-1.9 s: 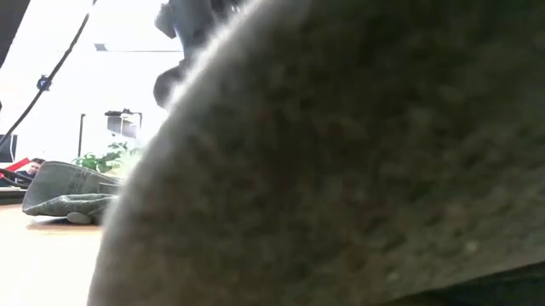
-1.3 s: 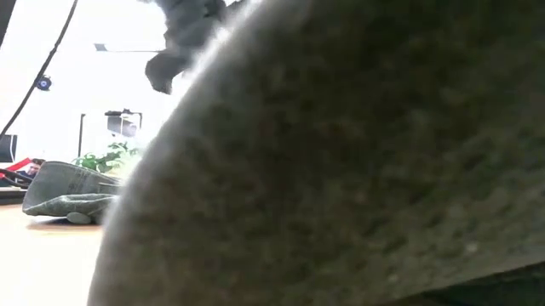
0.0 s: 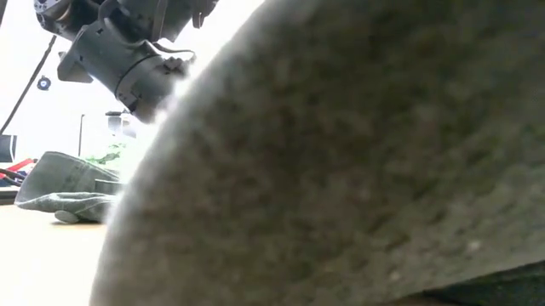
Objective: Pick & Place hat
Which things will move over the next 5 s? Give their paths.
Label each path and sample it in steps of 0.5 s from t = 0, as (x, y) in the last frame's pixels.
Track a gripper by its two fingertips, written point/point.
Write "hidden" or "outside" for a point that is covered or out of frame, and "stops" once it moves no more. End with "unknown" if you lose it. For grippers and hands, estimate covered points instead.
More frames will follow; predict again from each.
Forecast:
robot's left gripper: (264, 194)/(264, 194) (267, 192)/(267, 192) (281, 182)/(281, 181) (285, 150)/(285, 150) (292, 152)/(292, 152) (334, 126)/(334, 126) (391, 196)/(391, 196) (408, 221)/(408, 221) (331, 189)/(331, 189) (358, 132)/(358, 132) (380, 84)/(380, 84)
robot's right gripper: (291, 203)/(294, 209) (285, 201)/(287, 203) (291, 205)/(291, 206) (317, 190)/(317, 190) (395, 180)/(395, 180) (398, 148)/(398, 148) (435, 166)/(435, 166) (511, 165)/(510, 164) outside outside outside

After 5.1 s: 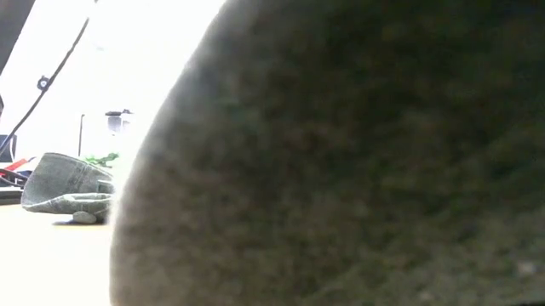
robot's left gripper: (380, 84)/(380, 84) (380, 85)/(380, 85) (360, 104)/(360, 104) (342, 82)/(342, 82) (322, 71)/(322, 71) (282, 111)/(282, 111) (278, 120)/(278, 120) (277, 119)/(277, 119) (280, 113)/(280, 113) (256, 87)/(256, 87) (213, 30)/(213, 30)
robot's right gripper: outside outside outside/(529, 177) (531, 165)/(497, 155) (501, 173)/(483, 161) (459, 191)/(447, 177) (534, 119)/(489, 119) (466, 195)/(430, 160) (414, 195)/(402, 172) (405, 175)/(405, 174) (349, 9)/(350, 10)

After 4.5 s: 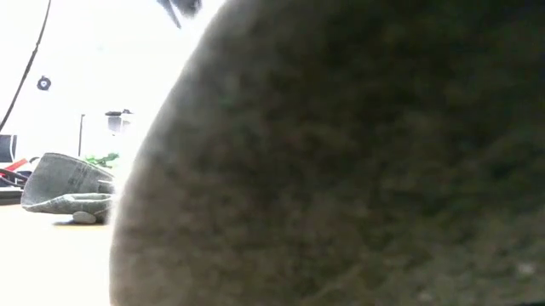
grey-green cap with strap: (123, 188) (123, 188) (123, 188) (120, 188) (107, 189) (100, 190) (98, 190) (94, 190) (90, 190) stops
robot's left gripper: (256, 87)/(256, 87) (213, 30)/(213, 30) (170, 18)/(170, 18) (156, 9)/(156, 9) (153, 20)/(153, 20) (156, 63)/(156, 63) (176, 126)/(176, 126) (209, 144)/(209, 144) (221, 104)/(221, 104) (217, 101)/(217, 101) (234, 100)/(234, 100)
robot's right gripper: (405, 175)/(405, 174) (349, 9)/(350, 10) outside (230, 58)/(230, 59) (230, 113)/(232, 116) (269, 124)/(279, 131) (275, 153)/(284, 157) (274, 161)/(284, 165) (292, 143)/(299, 144) (303, 155)/(310, 154) (289, 138)/(304, 138)

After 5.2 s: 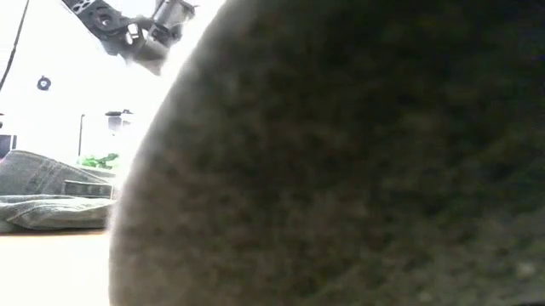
grey-green cap with strap: (89, 190) (89, 190) (89, 190) (89, 190) (89, 190) (89, 190) (75, 190) (70, 190) (66, 190) (66, 190) (72, 191)
robot's left gripper: (238, 111)/(238, 111) (228, 94)/(228, 94) (219, 130)/(219, 130) (242, 158)/(242, 158) (228, 104)/(228, 104) (203, 122)/(203, 122) (212, 158)/(212, 158) (212, 135)/(212, 135) (163, 115)/(163, 115) (96, 128)/(96, 128) (62, 165)/(62, 165)
robot's right gripper: (290, 132)/(302, 128) (288, 105)/(297, 107) (274, 134)/(282, 138) (257, 161)/(265, 164) (265, 117)/(271, 118) (303, 140)/(305, 139) (276, 174)/(277, 172) (287, 145)/(287, 144) (313, 129)/(313, 131) (298, 122)/(303, 133) (274, 151)/(287, 165)

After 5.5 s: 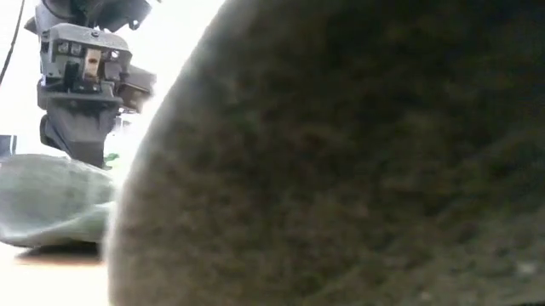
grey-green cap with strap: (141, 198) (210, 193) (243, 191) (247, 190) (313, 121) (383, 68) (368, 132) (356, 155) (351, 170) stops
dark green cap: (341, 162) (429, 216) (464, 238) stops
robot's left gripper: (90, 170)/(90, 170) (120, 196)/(120, 196) (140, 191)/(140, 191) (145, 189)/(145, 189) (156, 77)/(156, 77) (174, 60)/(174, 60) (186, 68)/(186, 68) (187, 68)/(188, 68) (193, 75)/(193, 75) (196, 79)/(196, 79) (203, 101)/(203, 101)
robot's right gripper: (325, 162)/(336, 171) (321, 136)/(336, 152) (276, 143)/(297, 173) (271, 175)/(283, 190) (305, 87)/(305, 87) (392, 43)/(392, 43) (372, 104)/(372, 104) (371, 132)/(373, 131) (387, 135)/(388, 135) (358, 109)/(365, 111) (328, 149)/(336, 147)

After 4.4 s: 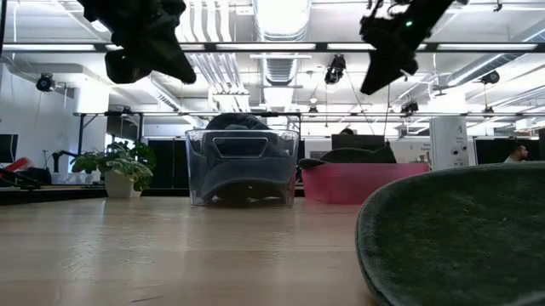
grey-green cap with strap: (351, 170) (351, 170) (346, 167) (332, 158) (319, 150) (341, 123) (423, 87) (443, 48) (431, 22) (426, 4) (424, 4)
robot's left gripper: (193, 76)/(193, 76) (203, 99)/(203, 99) (203, 103)/(203, 103) (201, 104)/(201, 104) (201, 105)/(201, 105) (205, 100)/(205, 100) (211, 88)/(211, 88) (256, 23)/(256, 23) outside outside outside
robot's right gripper: (362, 102)/(367, 103) (332, 144)/(340, 143) (322, 168)/(328, 164) (330, 177)/(333, 174) (309, 130)/(310, 130) (339, 96)/(340, 97) (378, 34)/(378, 35) (412, 16)/(412, 16) outside outside outside

